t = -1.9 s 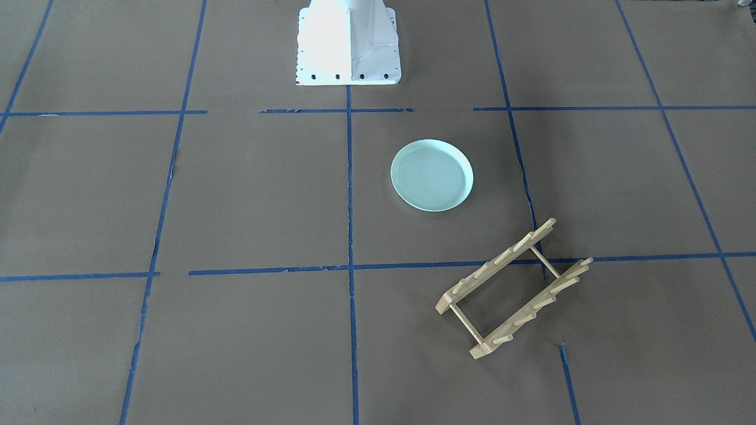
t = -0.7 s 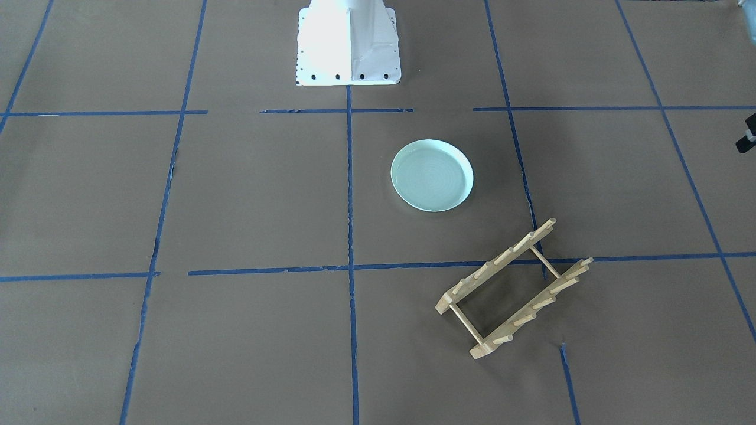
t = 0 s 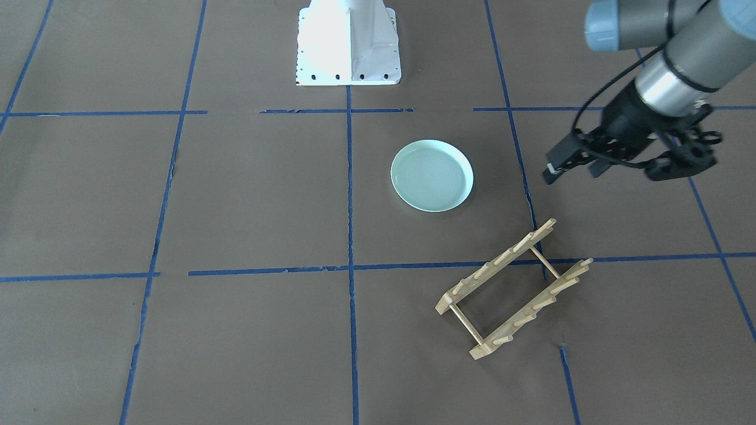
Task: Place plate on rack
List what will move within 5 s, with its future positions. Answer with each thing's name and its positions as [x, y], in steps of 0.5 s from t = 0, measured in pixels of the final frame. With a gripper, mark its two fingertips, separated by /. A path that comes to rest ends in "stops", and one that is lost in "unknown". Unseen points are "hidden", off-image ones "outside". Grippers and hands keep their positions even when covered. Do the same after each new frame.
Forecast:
pale green plate: [432, 175] [432, 175] [432, 175] [432, 175] [433, 175] [436, 174] [430, 169] [435, 170] [449, 183] [505, 246] [533, 283]
robot's left gripper: [586, 175]/[543, 181] [462, 191]/[420, 208] [419, 192]/[382, 210] [412, 186]/[385, 199] [405, 188]/[393, 194] [402, 189]/[401, 190] [389, 170]/[388, 170] [392, 149]/[392, 149] [441, 151]/[440, 150] [514, 217]/[514, 216] [547, 257]/[547, 256]

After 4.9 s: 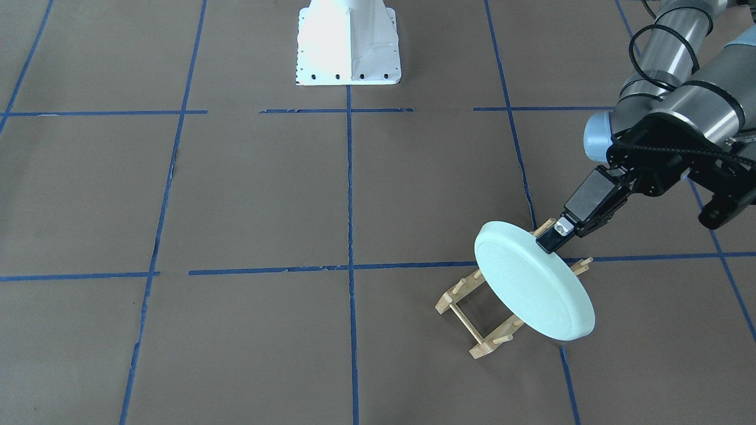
pale green plate: [534, 281] [529, 287] [524, 293] [517, 297] [504, 296] [498, 300] stops
robot's left gripper: [541, 249]/[541, 249] [553, 268]/[553, 268] [537, 273]/[537, 272] [521, 277]/[521, 276] [507, 278]/[507, 277] [515, 280]/[507, 274] [542, 260]/[520, 261] [658, 240]/[618, 239] outside/[755, 206] outside outside

